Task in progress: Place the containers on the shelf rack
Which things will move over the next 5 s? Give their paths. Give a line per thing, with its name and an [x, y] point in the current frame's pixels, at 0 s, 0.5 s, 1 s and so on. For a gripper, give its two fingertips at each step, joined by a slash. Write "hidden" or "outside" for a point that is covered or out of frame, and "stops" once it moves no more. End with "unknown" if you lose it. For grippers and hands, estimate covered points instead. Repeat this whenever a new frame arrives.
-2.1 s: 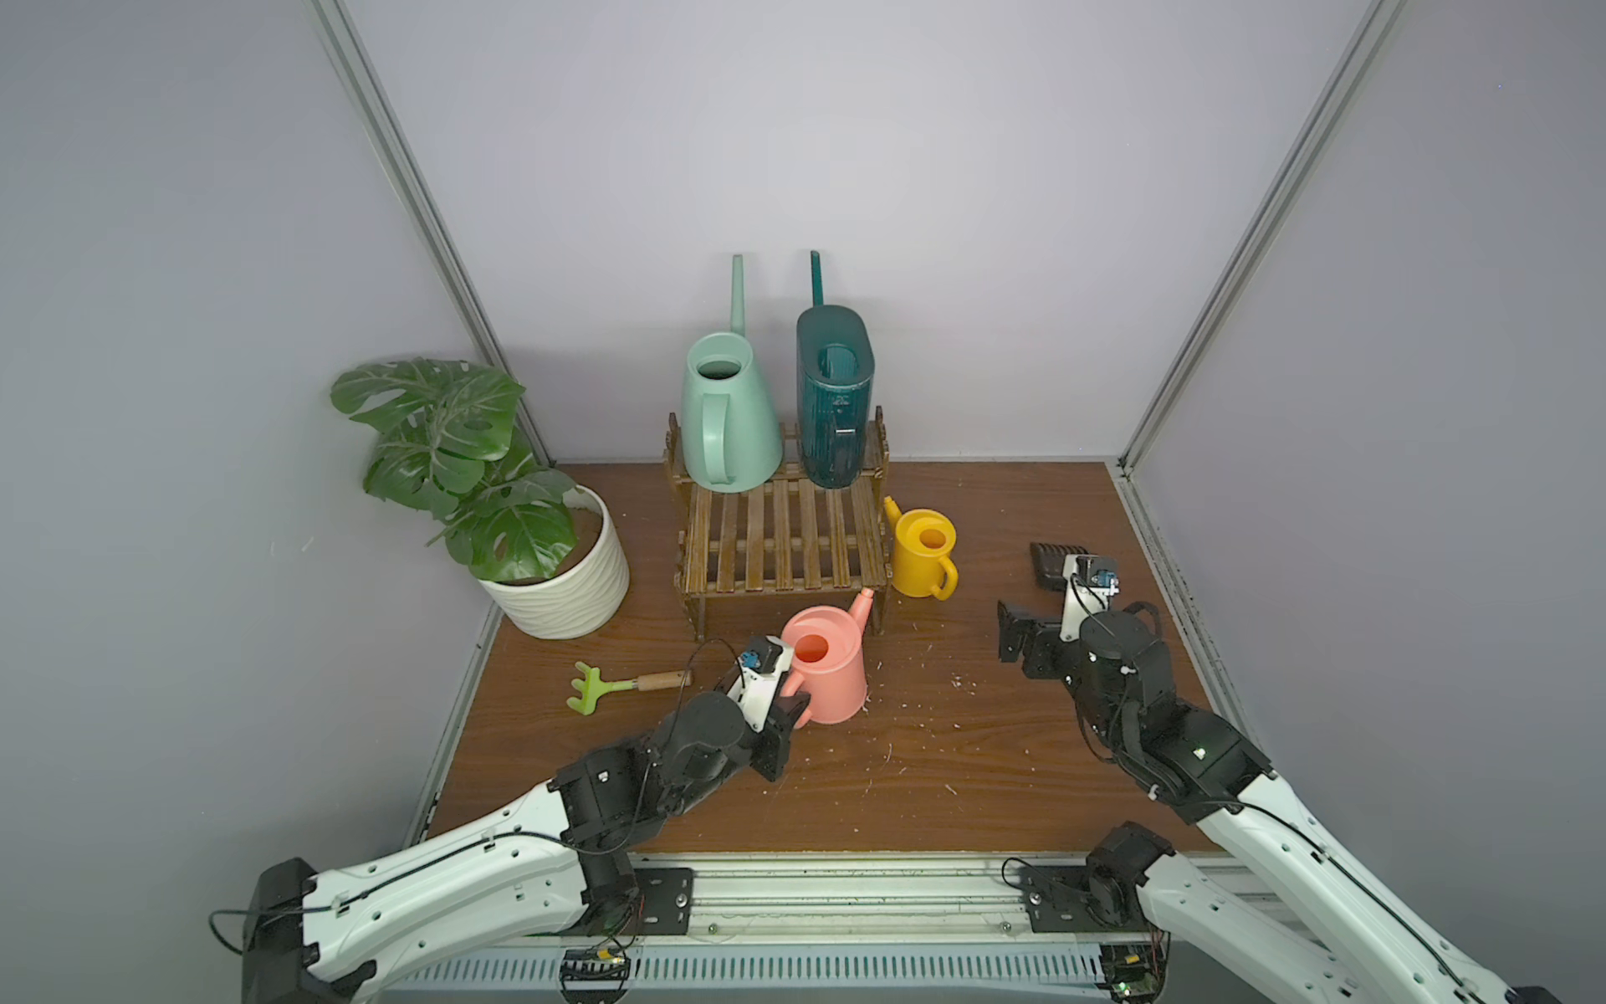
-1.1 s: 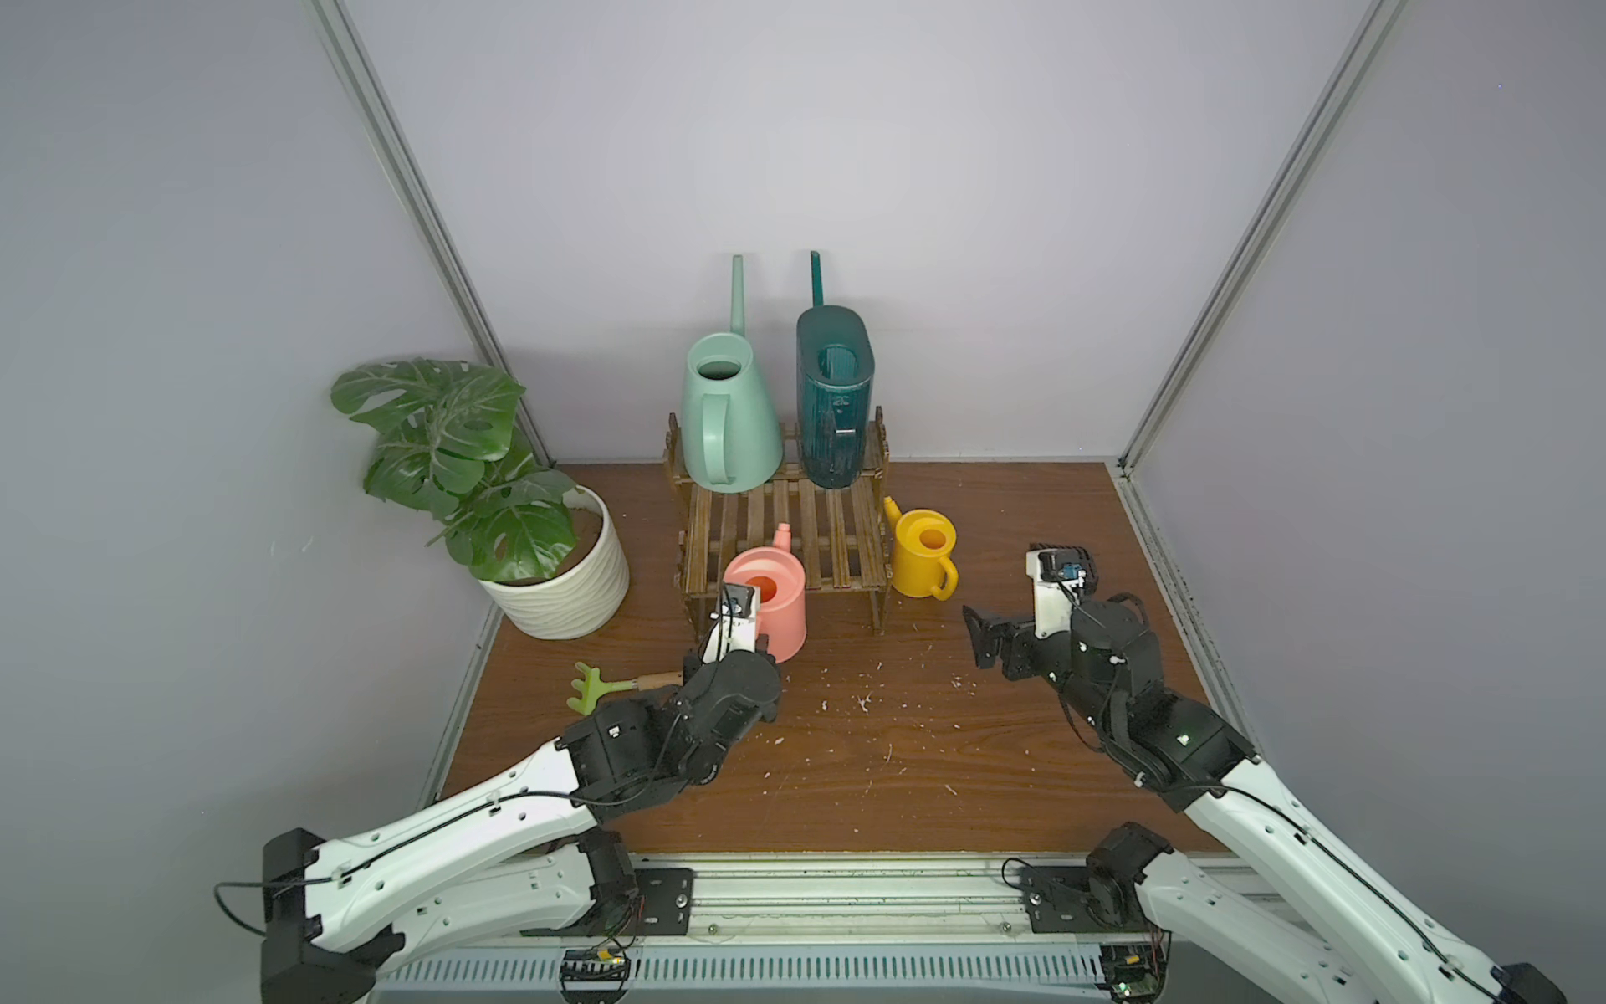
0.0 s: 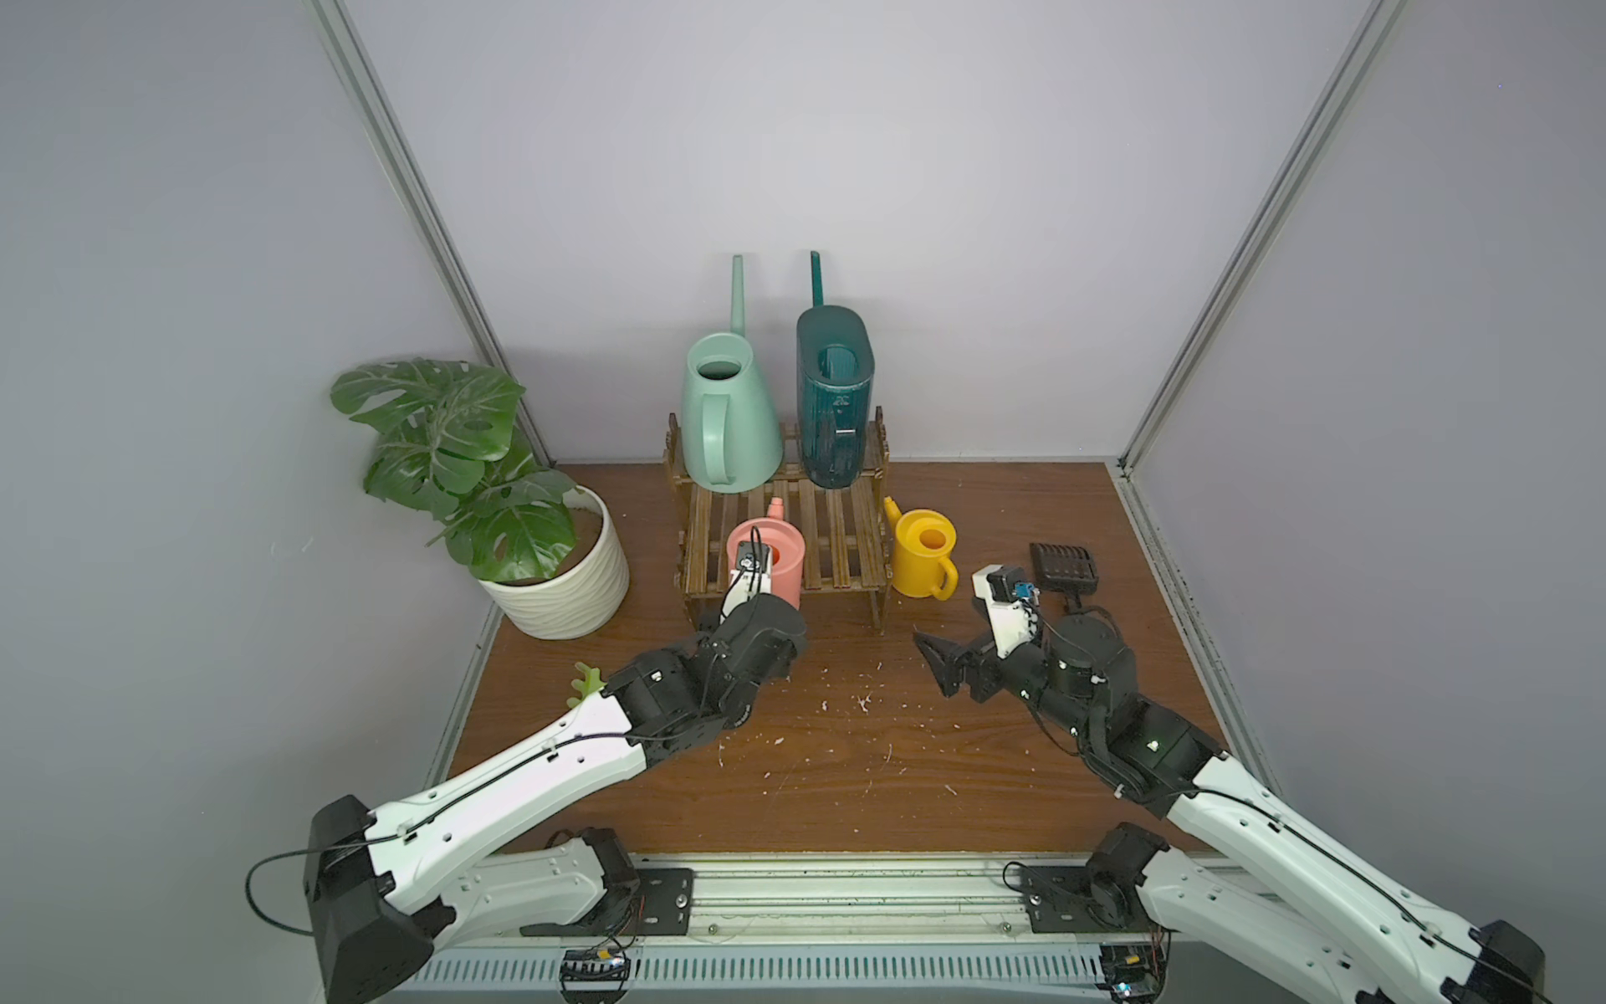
robot's left gripper: [757, 602]/[767, 604] [760, 591]/[770, 592] [760, 583]/[770, 585] [763, 574]/[773, 575] [765, 569]/[774, 571] [752, 579]/[782, 583] [729, 594]/[787, 606] [760, 634]/[813, 667] [773, 643]/[820, 683] stops
robot's right gripper: [915, 637]/[968, 606] [916, 636]/[969, 606] [916, 636]/[969, 605] [915, 636]/[969, 606] [916, 635]/[970, 605] [917, 634]/[972, 604] [927, 624]/[986, 601] [936, 612]/[992, 598] [936, 584]/[979, 567] [920, 579]/[954, 562] [923, 571]/[941, 562]

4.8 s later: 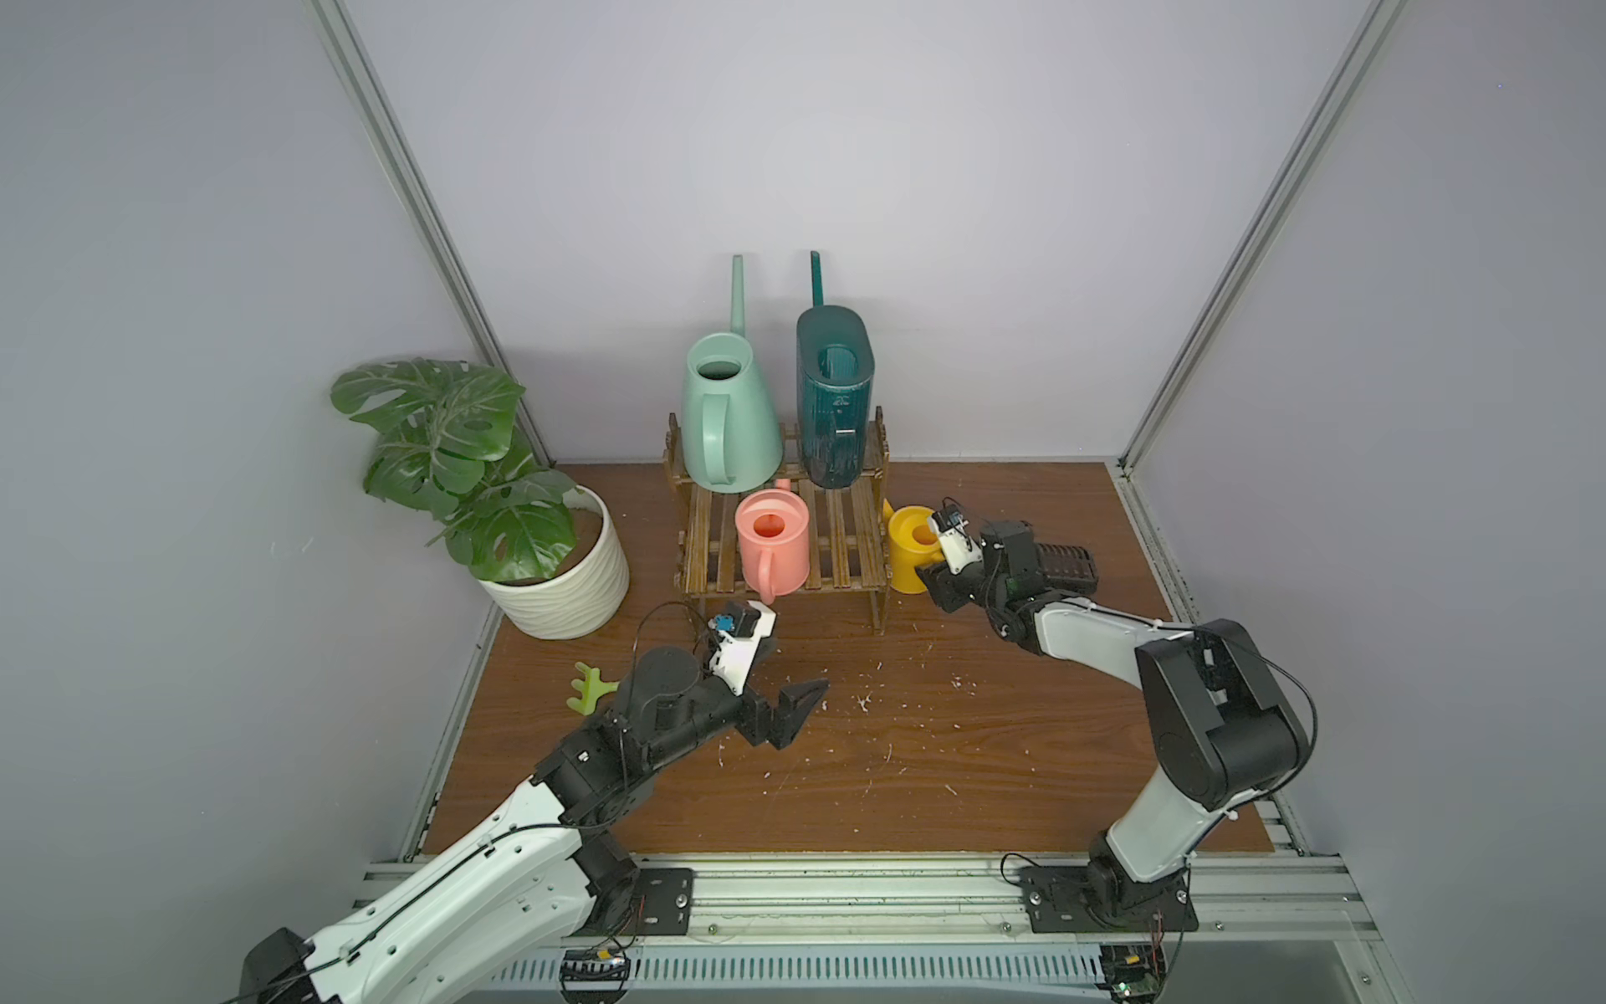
yellow watering can: [916, 550] [913, 547] [923, 547] [980, 541] [952, 578] [903, 594] [866, 588] [859, 571] [852, 564] [849, 552] [846, 544]
robot's right gripper: [918, 568]/[944, 555] [927, 570]/[935, 566] [939, 572]/[945, 569] [999, 567]/[1006, 566] [966, 611]/[974, 611] [916, 630]/[925, 628] [878, 623]/[887, 621] [870, 601]/[878, 600] [864, 595]/[872, 593] [856, 583]/[864, 582] [858, 576]/[866, 575]

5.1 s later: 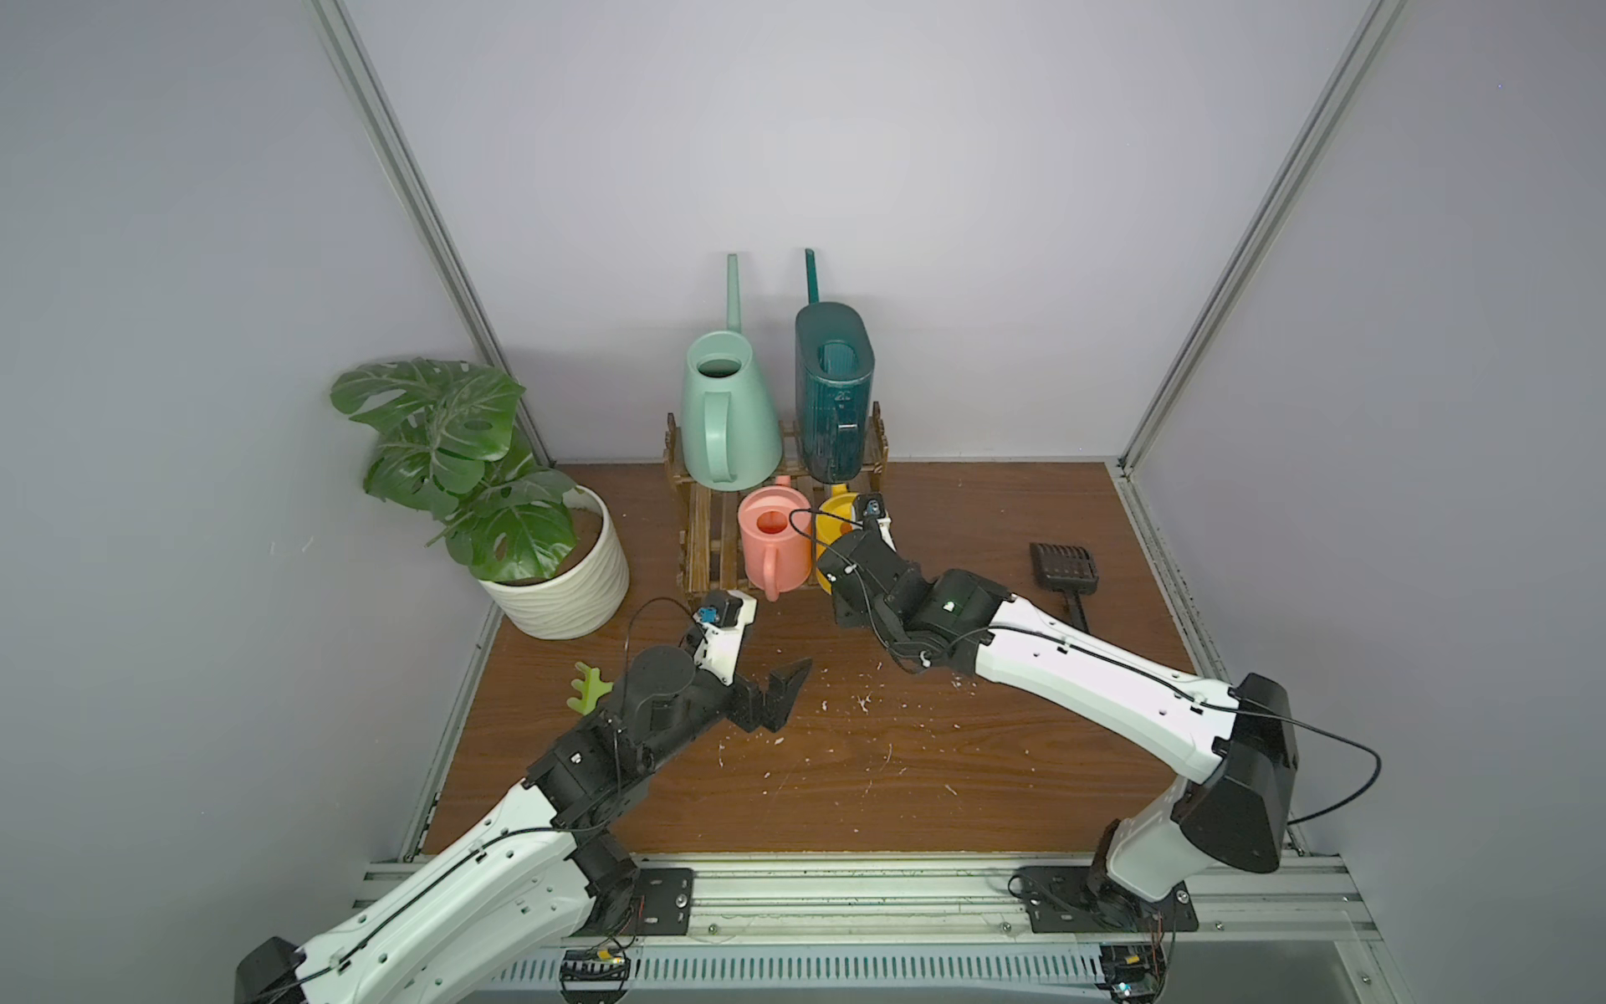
robot's left gripper: [753, 629]/[807, 661] [751, 630]/[805, 661] [751, 630]/[806, 661] [751, 630]/[806, 661] [751, 630]/[806, 662] [752, 631]/[807, 662] [752, 631]/[807, 662] [752, 630]/[806, 662] [739, 625]/[797, 653] [685, 629]/[749, 647] [613, 627]/[676, 629]
robot's right gripper: [857, 573]/[865, 572] [854, 567]/[862, 566] [853, 565]/[861, 564] [856, 565]/[865, 564] [860, 561]/[868, 560] [861, 556]/[869, 555] [860, 550]/[868, 549] [850, 548]/[871, 545] [864, 555]/[898, 550] [956, 582]/[1011, 579] [1045, 616]/[1112, 630]

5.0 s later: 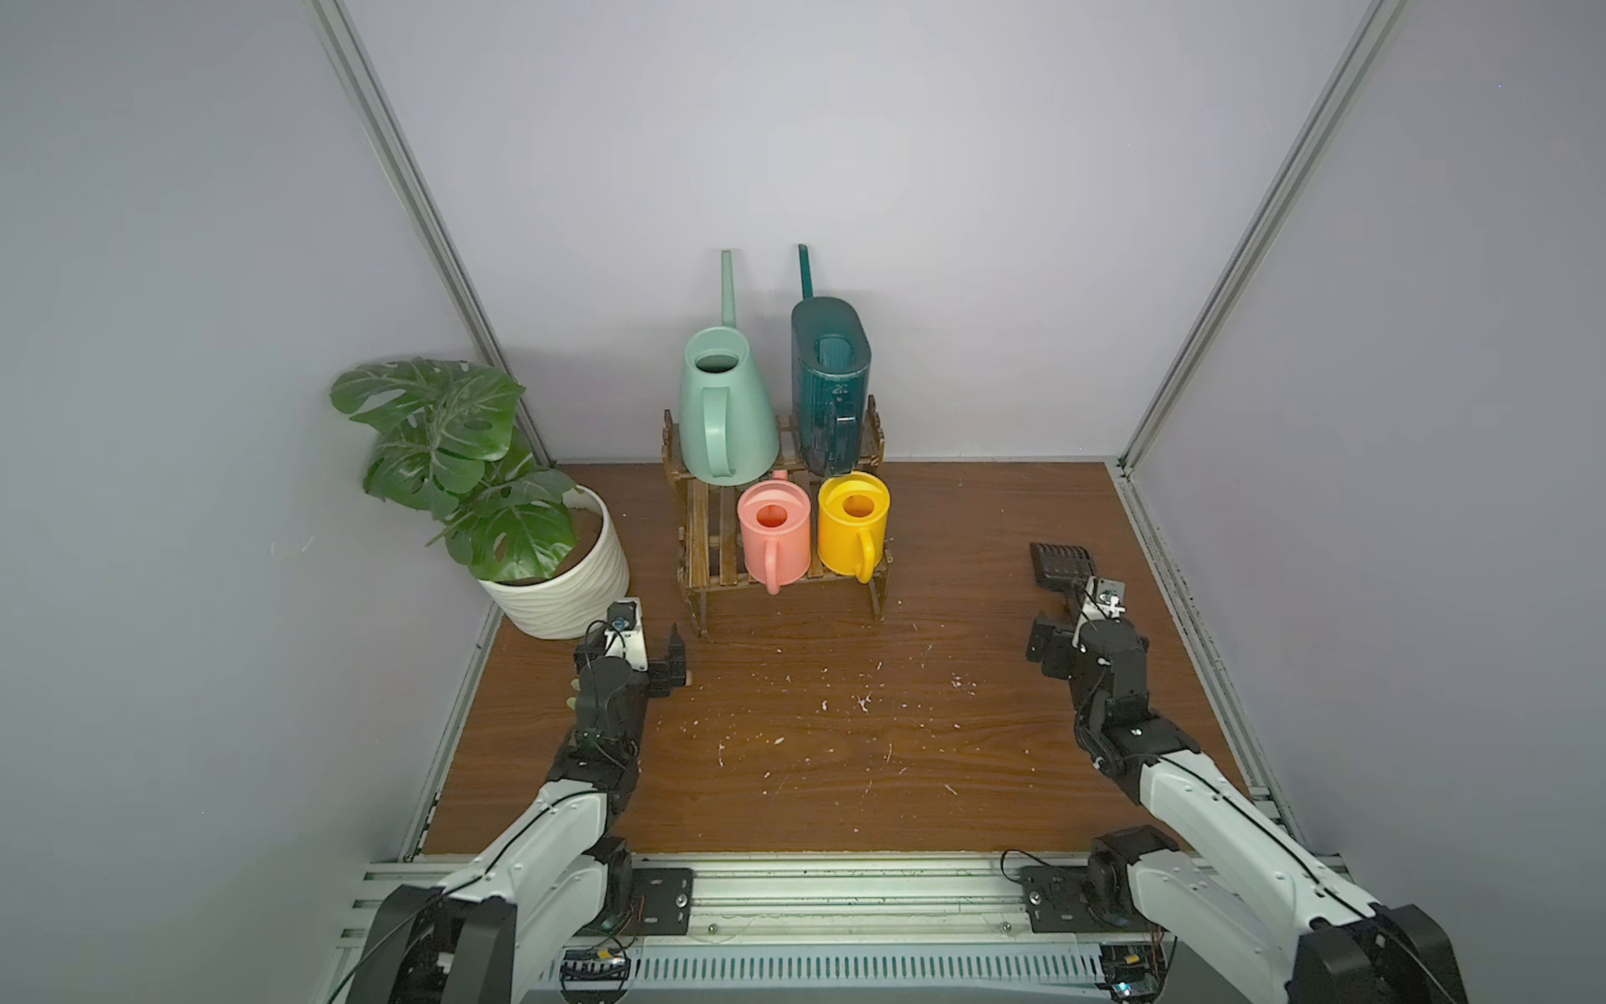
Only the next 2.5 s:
robot's left gripper: [612, 626]/[676, 628] [633, 604]/[693, 611] [622, 598]/[681, 600] [622, 598]/[681, 600] [617, 626]/[677, 628] [614, 589]/[674, 588]
robot's right gripper: [1042, 614]/[1108, 627] [1053, 609]/[1119, 622] [1034, 591]/[1098, 598] [1033, 576]/[1097, 582] [1039, 611]/[1103, 617] [1034, 573]/[1098, 579]

